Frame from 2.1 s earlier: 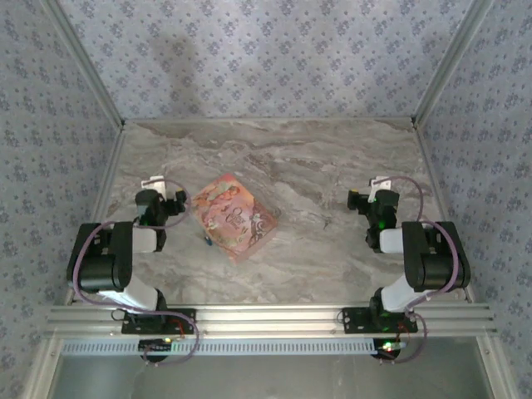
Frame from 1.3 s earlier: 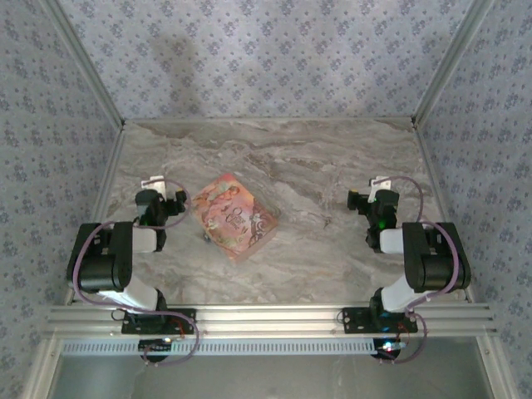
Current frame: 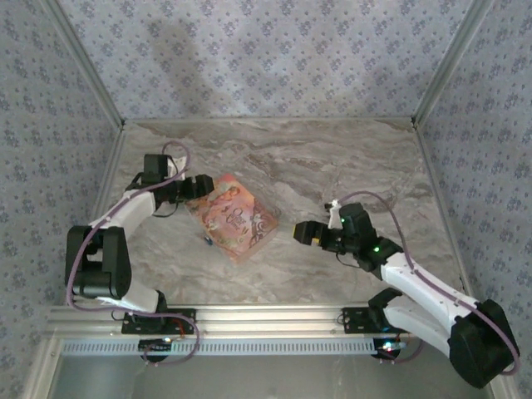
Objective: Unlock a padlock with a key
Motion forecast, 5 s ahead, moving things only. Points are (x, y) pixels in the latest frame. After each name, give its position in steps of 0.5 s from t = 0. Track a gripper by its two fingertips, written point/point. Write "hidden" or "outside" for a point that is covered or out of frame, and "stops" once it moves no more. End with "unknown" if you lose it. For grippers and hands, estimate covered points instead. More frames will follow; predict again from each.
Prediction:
pink storybook box: (235, 219) (245, 225) (253, 223) (262, 214) (265, 207) stops
small blue padlock: (209, 241) (224, 251) (244, 250) (263, 242) (265, 235) stops
robot's left gripper: (198, 190)/(214, 184) (209, 206)/(225, 202) (216, 218)/(233, 213) (225, 212)/(242, 207) (220, 205)/(239, 199) (212, 217)/(232, 211) (224, 230)/(243, 224) (220, 236)/(239, 229) (218, 237)/(237, 231) (223, 232)/(242, 227) (241, 214)/(259, 211)
robot's right gripper: (292, 230)/(310, 235) (271, 238)/(286, 241) (280, 206)/(294, 211) (283, 186)/(298, 192) (297, 183)/(314, 189) (331, 210)/(339, 215) (327, 216)/(334, 221) (328, 218)/(333, 222) (331, 220)/(332, 221) (327, 199)/(328, 200) (328, 194)/(335, 198)

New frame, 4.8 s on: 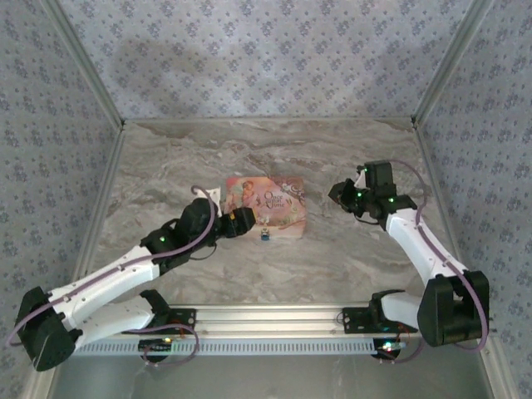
small silver key: hidden hidden hidden hidden hidden (325, 198) (311, 194) (303, 193) (302, 194) stops
robot's left gripper: (234, 215)/(253, 211) (250, 220)/(269, 218) (248, 221)/(267, 219) (244, 223)/(263, 221) (242, 224)/(261, 222) (259, 206)/(279, 206) (288, 196)/(302, 204) (307, 198)/(312, 206) (304, 198)/(309, 205) (305, 202)/(305, 202) (302, 204)/(302, 204)
robot's right gripper: (329, 192)/(332, 194) (322, 205)/(330, 208) (318, 205)/(326, 207) (322, 207)/(323, 207) (324, 198)/(325, 198) (324, 182)/(324, 182) (308, 184)/(309, 184) (305, 186)/(305, 186) (304, 189)/(304, 189) stops

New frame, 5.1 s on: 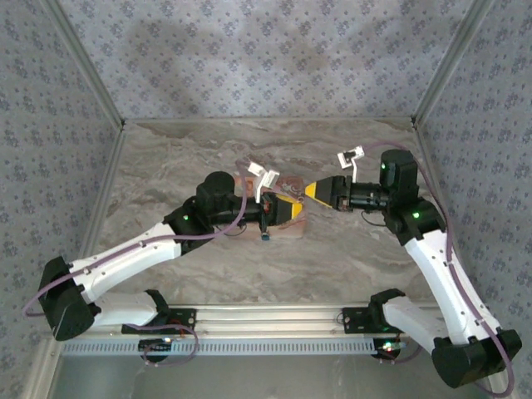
small silver key: (302, 199) (298, 205) (298, 205) (298, 205) (300, 202) (301, 203) (301, 204) (303, 207) (304, 214) (303, 214) (304, 208)
robot's left gripper: (301, 206)/(301, 206) (303, 210)/(303, 210) (304, 212)/(304, 212) (302, 209)/(304, 212) (300, 213)/(301, 214) (298, 210)/(300, 214) (299, 210)/(300, 212) (300, 214)/(300, 214) (303, 219)/(303, 219) (303, 219)/(303, 219) (285, 200)/(290, 204)
robot's right gripper: (306, 190)/(309, 192) (300, 203)/(301, 203) (300, 204)/(301, 204) (301, 202)/(301, 202) (303, 196)/(304, 196) (305, 196)/(305, 196) (304, 198)/(304, 198) (309, 197)/(311, 196) (304, 206)/(305, 204) (303, 208)/(303, 208) (310, 202)/(310, 202)

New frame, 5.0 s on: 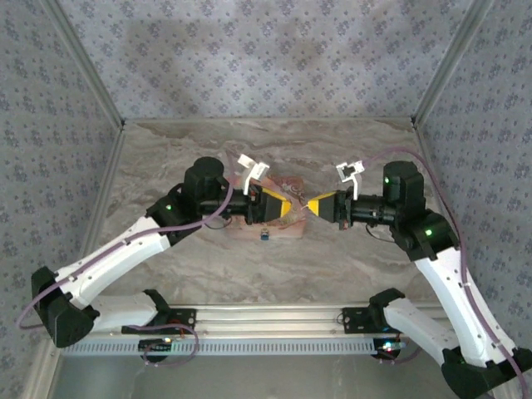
small silver key: (304, 208) (299, 195) (295, 191) (293, 188) (293, 188) hidden hidden hidden hidden hidden (290, 177)
robot's left gripper: (286, 201)/(290, 205) (279, 188)/(288, 186) (288, 187)/(295, 180) (294, 184)/(296, 180) (293, 181)/(293, 181) (276, 170)/(276, 170) (283, 169)/(283, 169) (290, 163)/(290, 163) (290, 161)/(290, 161) (289, 161)/(289, 161) (285, 164)/(291, 164)
robot's right gripper: (309, 202)/(309, 202) (311, 196)/(311, 196) (294, 196)/(295, 195) (290, 192)/(290, 191) (287, 197)/(292, 192) (312, 197)/(335, 184) (308, 175)/(315, 176) (295, 172)/(296, 171) (289, 177)/(289, 176) (289, 176)/(289, 176) (293, 175)/(293, 175)

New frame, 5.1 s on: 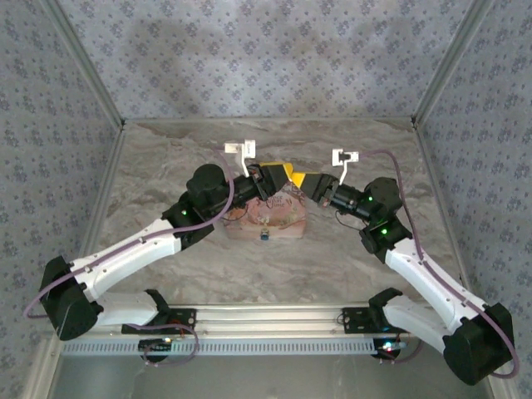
pink storybook box: (265, 207) (265, 207) (265, 207) (265, 207) (265, 207) (265, 207) (265, 207) (264, 204) (266, 198) stops
small blue padlock: (265, 235) (265, 235) (265, 235) (265, 235) (265, 235) (265, 235) (265, 235) (262, 233) (260, 225) stops
small silver key: (290, 177) (291, 177) (290, 174) (289, 173) (292, 173) (303, 174) (306, 169) hidden hidden hidden hidden
robot's left gripper: (285, 164)/(291, 165) (288, 167)/(288, 167) (288, 164)/(288, 164) (287, 162)/(287, 162) (288, 164)/(288, 164) (268, 177)/(277, 176) (244, 240)/(263, 237) (230, 224)/(252, 218) (237, 213)/(259, 208) (226, 223)/(249, 219) (236, 230)/(260, 232)
robot's right gripper: (293, 175)/(293, 175) (294, 174)/(295, 174) (292, 175)/(293, 174) (292, 175)/(292, 175) (295, 175)/(295, 175) (307, 176)/(307, 176) (305, 165)/(306, 165) (295, 154)/(295, 154) (292, 159)/(292, 159) (309, 154)/(309, 154) (313, 165)/(314, 165)

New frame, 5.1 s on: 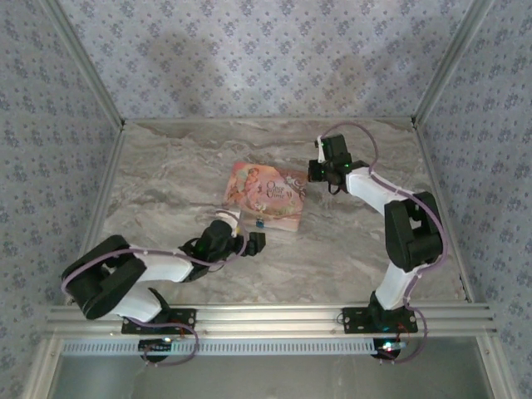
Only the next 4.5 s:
pink storybook box: (266, 196) (270, 193) (274, 190) (275, 187) (276, 185) stops
small blue padlock: (260, 223) (267, 222) (274, 221) (277, 217) (278, 214) (278, 213) (278, 214) hidden hidden hidden
robot's left gripper: (241, 228)/(264, 232) (262, 223)/(283, 232) (275, 218)/(289, 227) (276, 216)/(290, 223) (280, 215)/(295, 221) (283, 213)/(291, 215) (282, 213)/(287, 214) stops
robot's right gripper: (313, 166)/(314, 166) (310, 163)/(311, 163) (309, 161)/(309, 161) (308, 161)/(308, 161) (307, 162)/(307, 162) (307, 163)/(308, 163) (307, 163)/(308, 163) (308, 164)/(308, 164) (312, 162)/(313, 162) (329, 165)/(329, 165)

